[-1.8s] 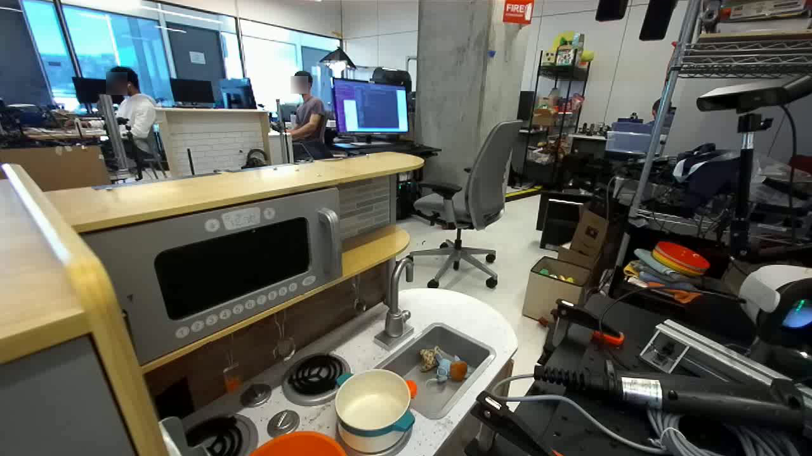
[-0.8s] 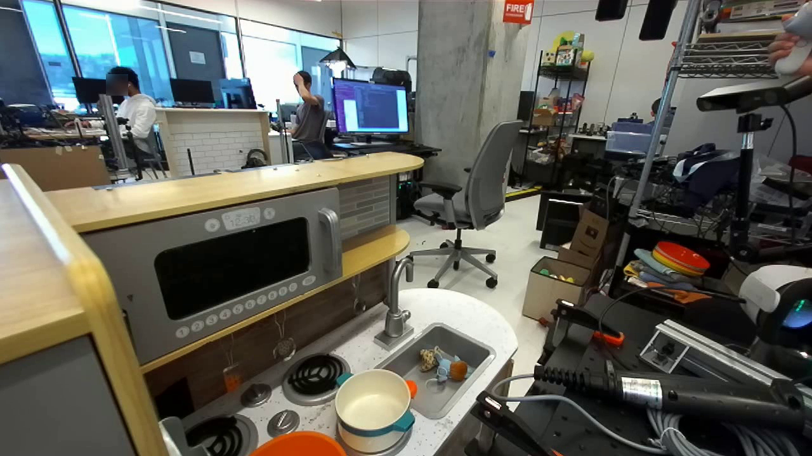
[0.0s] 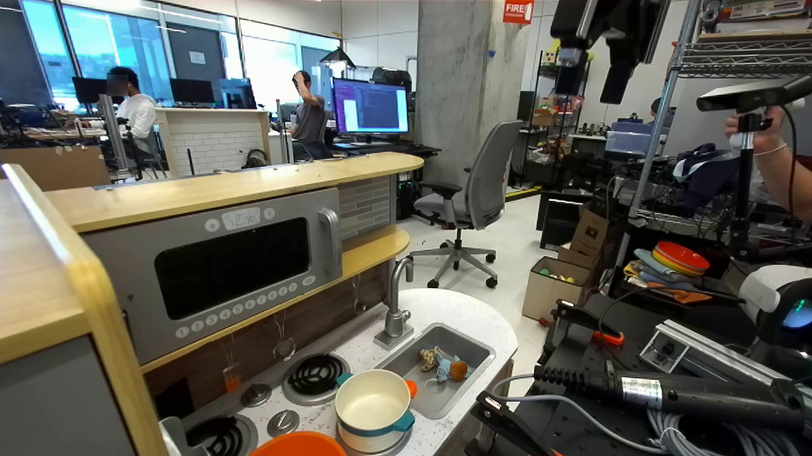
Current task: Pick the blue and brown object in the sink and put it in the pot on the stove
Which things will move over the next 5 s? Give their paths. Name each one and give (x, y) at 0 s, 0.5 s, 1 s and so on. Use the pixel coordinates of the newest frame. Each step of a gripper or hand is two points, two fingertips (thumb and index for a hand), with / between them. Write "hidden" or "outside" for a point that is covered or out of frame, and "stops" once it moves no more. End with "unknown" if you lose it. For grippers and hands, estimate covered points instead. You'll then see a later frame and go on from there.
operator's hand holding controller: (749, 111)/(727, 123) (702, 146)/(684, 163) (676, 178)/(658, 195) (654, 209)/(637, 224) (633, 239)/(617, 253) (629, 251)/(613, 265) (624, 262)/(608, 275) (614, 268)/(600, 280) stops
gripper: (609, 104)/(568, 97) (580, 180)/(539, 184) (547, 243)/(507, 253) (507, 286)/(470, 298) (483, 324)/(449, 339) (454, 331)/(424, 352) (447, 338)/(423, 365) (444, 344)/(422, 371) (439, 353)/(417, 380) (436, 363)/(414, 392) (435, 364)/(414, 394)

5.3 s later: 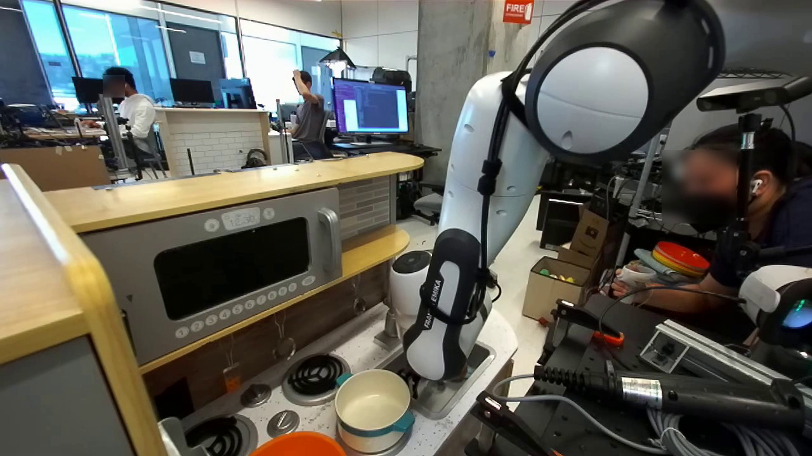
operator's hand holding controller: (628, 266)/(613, 285) (640, 254)/(626, 274) (645, 250)/(630, 268) (645, 256)/(630, 272) (642, 258)/(627, 274) (640, 258)/(625, 274) (639, 263)/(625, 278) (634, 267)/(620, 285) (636, 267)/(622, 284) (634, 274)/(621, 291) (649, 253)/(633, 269)
gripper: (435, 365)/(415, 395) (448, 372)/(428, 401) (456, 357)/(435, 383) (470, 346)/(450, 372) (480, 347)/(460, 373) (473, 354)/(453, 380) (475, 354)/(455, 379) (474, 358)/(456, 384) (471, 360)/(453, 386) (474, 358)/(456, 383) (474, 371)/(466, 384)

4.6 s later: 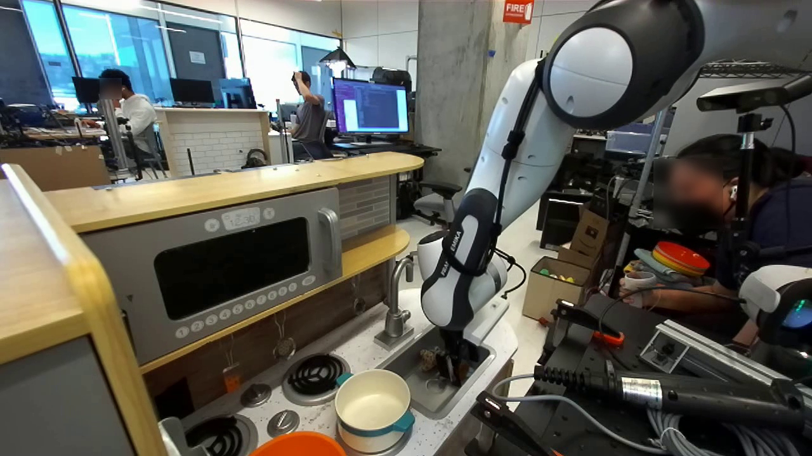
blue and brown plush toy: (453, 367) (452, 364) (448, 360) (454, 355) (450, 345) (430, 346) (410, 364) (390, 382) (382, 403) (381, 411) (382, 410)
operator's hand holding controller: (633, 276)/(620, 293) (653, 248)/(636, 263) (693, 224)/(675, 241) (712, 202)/(693, 220) (686, 196)/(667, 215) (653, 205)/(633, 225) (630, 218)/(611, 238) (607, 231)/(590, 250) (607, 228)/(590, 247) (653, 204)/(636, 224) (711, 177)/(693, 197)
gripper: (475, 361)/(459, 384) (471, 371)/(466, 381) (461, 361)/(461, 362) (478, 359)/(478, 359) (482, 348)/(482, 348) (452, 346)/(452, 346) (434, 366)/(434, 366) (415, 383)/(415, 384) (400, 388)/(396, 394) (403, 371)/(382, 399) (450, 324)/(424, 354)

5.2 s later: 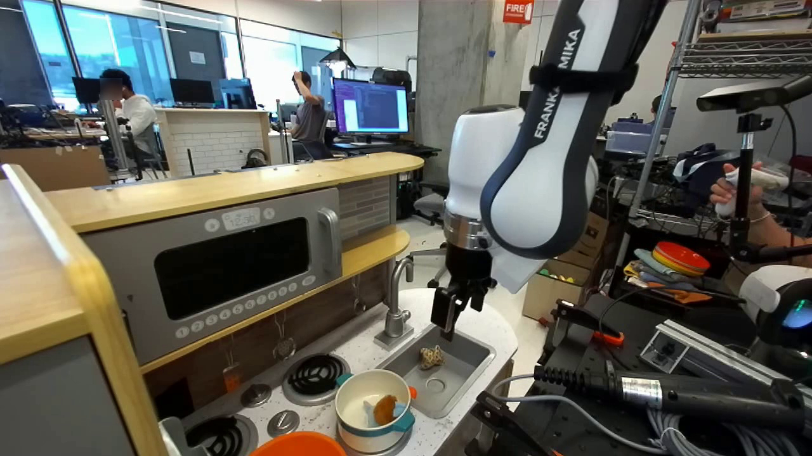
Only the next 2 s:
operator's hand holding controller: (732, 167)/(713, 187) (735, 156)/(715, 179) (738, 145)/(718, 170) (801, 195)/(784, 217) outside
gripper: (475, 310)/(448, 337) (521, 292)/(493, 315) (546, 278)/(517, 301) (553, 274)/(524, 298) (553, 274)/(524, 298)

